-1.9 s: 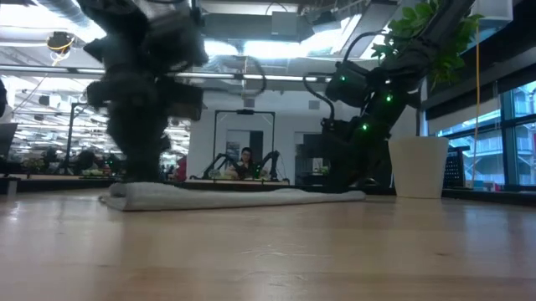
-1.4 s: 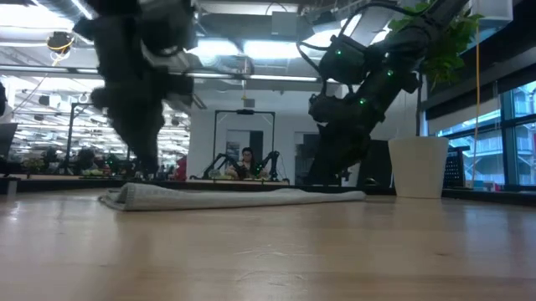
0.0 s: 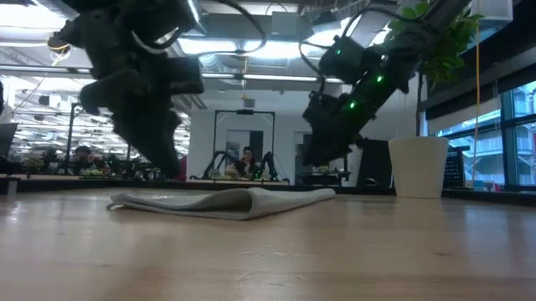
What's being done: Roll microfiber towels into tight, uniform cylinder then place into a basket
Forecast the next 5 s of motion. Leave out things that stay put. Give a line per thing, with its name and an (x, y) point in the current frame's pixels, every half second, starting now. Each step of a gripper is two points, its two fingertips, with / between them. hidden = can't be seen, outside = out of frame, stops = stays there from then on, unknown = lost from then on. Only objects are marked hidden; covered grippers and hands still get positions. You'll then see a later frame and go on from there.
white microfiber towel: (228, 203) (228, 203) (226, 204) (223, 205) (223, 205) (223, 205) (222, 205) (218, 204) (220, 200) (230, 193) (244, 184)
robot's left gripper: (177, 177)/(174, 177) (163, 197)/(161, 198) (160, 206)/(157, 207) (168, 198)/(164, 198) (171, 145)/(167, 144) (170, 118)/(167, 116) (169, 119)/(166, 117) (169, 119)/(166, 117) (165, 122)/(161, 120) stops
robot's right gripper: (304, 164)/(312, 165) (318, 184)/(326, 187) (317, 197)/(325, 198) (303, 178)/(309, 178) (312, 144)/(300, 145) (331, 156)/(306, 156) (317, 207)/(292, 199) (301, 224)/(290, 218) (276, 205)/(276, 205) (262, 159)/(262, 159) (268, 155)/(268, 155)

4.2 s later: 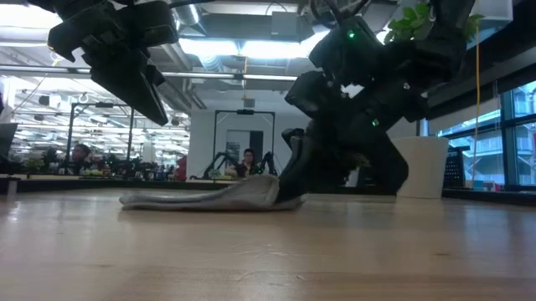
white microfiber towel: (221, 198) (235, 189) (249, 181) (261, 177) (262, 183) (258, 191) (254, 192) (245, 194) (237, 195) (231, 196) (231, 196)
robot's right gripper: (270, 196)/(270, 196) (261, 153)/(261, 153) (272, 154)/(272, 154) (284, 148)/(285, 148) (288, 154)/(289, 152) (285, 155)/(290, 150) (278, 184)/(283, 183) (277, 201)/(279, 201) (272, 191)/(269, 190) (261, 155)/(258, 153) (266, 146)/(263, 146)

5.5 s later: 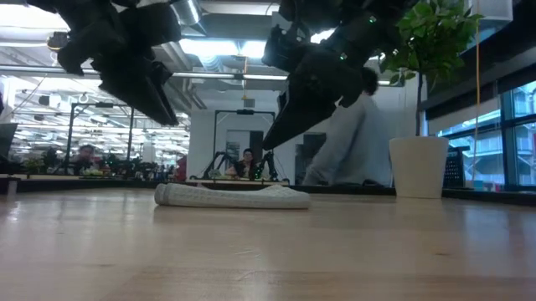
white microfiber towel: (231, 196) (231, 196) (231, 196) (231, 196) (230, 196) (229, 196) (229, 196) (229, 197) (229, 197) (219, 192) (217, 184)
robot's left gripper: (174, 123)/(168, 123) (176, 169)/(166, 174) (179, 173)/(167, 178) (180, 173)/(169, 177) (180, 173)/(169, 177) (179, 173)/(168, 177) (179, 192)/(169, 198) (178, 203)/(169, 209) (172, 206)/(172, 206) (157, 184)/(157, 184) (167, 158)/(167, 158)
robot's right gripper: (267, 145)/(264, 146) (288, 172)/(277, 168) (293, 191)/(282, 183) (300, 201)/(290, 192) (298, 213)/(289, 203) (289, 205)/(289, 204) (289, 204)/(288, 203) (289, 204)/(288, 203) (289, 204)/(288, 203) (276, 187)/(275, 187) (265, 170)/(265, 170)

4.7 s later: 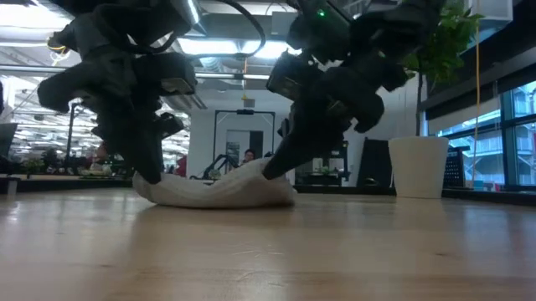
white microfiber towel: (217, 188) (217, 181) (216, 179) (210, 176) (214, 180) (215, 186) (224, 193) (226, 193) stops
robot's left gripper: (159, 181)/(159, 181) (165, 161)/(165, 161) (161, 161)/(161, 161) (150, 159)/(150, 159) (155, 158)/(155, 158) (169, 159)/(169, 159) (186, 184)/(186, 184) (186, 199)/(186, 199) stops
robot's right gripper: (267, 175)/(267, 175) (268, 172)/(268, 172) (274, 175)/(274, 175) (263, 153)/(263, 153) (269, 180)/(270, 179) (273, 195)/(273, 195) (274, 196)/(274, 196) (271, 197)/(274, 195) (267, 171)/(276, 166) (268, 187)/(275, 184) (274, 200)/(280, 197)

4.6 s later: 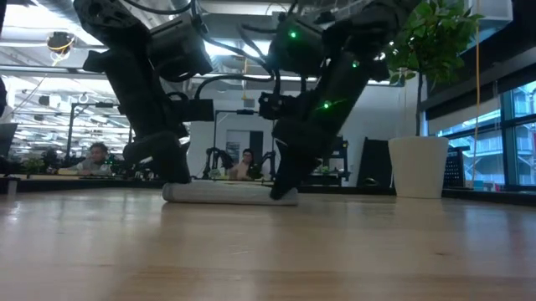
white microfiber towel: (229, 193) (229, 193) (229, 192) (229, 192) (229, 192) (229, 193) (228, 192) (225, 189) (234, 187) (242, 187) (248, 189)
robot's left gripper: (182, 202)/(182, 202) (184, 201)/(184, 201) (192, 170)/(192, 173) (177, 173)/(170, 176) (181, 172)/(172, 178) (184, 200)/(174, 209) (178, 207)/(177, 207) (185, 171)/(185, 171) (202, 165)/(202, 165) (219, 170)/(219, 170) (223, 180)/(223, 180)
robot's right gripper: (274, 196)/(280, 192) (274, 200)/(280, 197) (273, 200)/(280, 197) (273, 200)/(280, 197) (272, 200)/(279, 197) (272, 200)/(278, 197) (271, 200)/(278, 197) (270, 199)/(276, 197) (270, 199)/(276, 197) (269, 201)/(276, 198) (267, 204)/(273, 201)

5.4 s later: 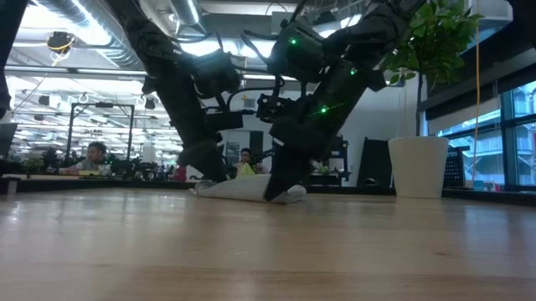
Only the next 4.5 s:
white microfiber towel: (249, 189) (250, 186) (250, 187) (250, 188) (250, 187) (249, 188) (247, 190) (244, 190) (240, 193) (238, 193)
robot's left gripper: (221, 192)/(221, 192) (218, 194)/(218, 194) (217, 195)/(217, 195) (217, 195)/(217, 195) (216, 196)/(216, 196) (216, 196)/(216, 196) (215, 196)/(215, 196) (208, 199)/(208, 199) (198, 204)/(198, 204) (197, 203)/(197, 203)
robot's right gripper: (268, 200)/(274, 197) (256, 147)/(262, 147) (253, 166)/(258, 163) (267, 192)/(273, 184) (270, 169)/(275, 161) (267, 178)/(269, 174) (275, 194)/(278, 191) (280, 202)/(282, 199) (282, 207)/(282, 205) (284, 209)/(283, 207)

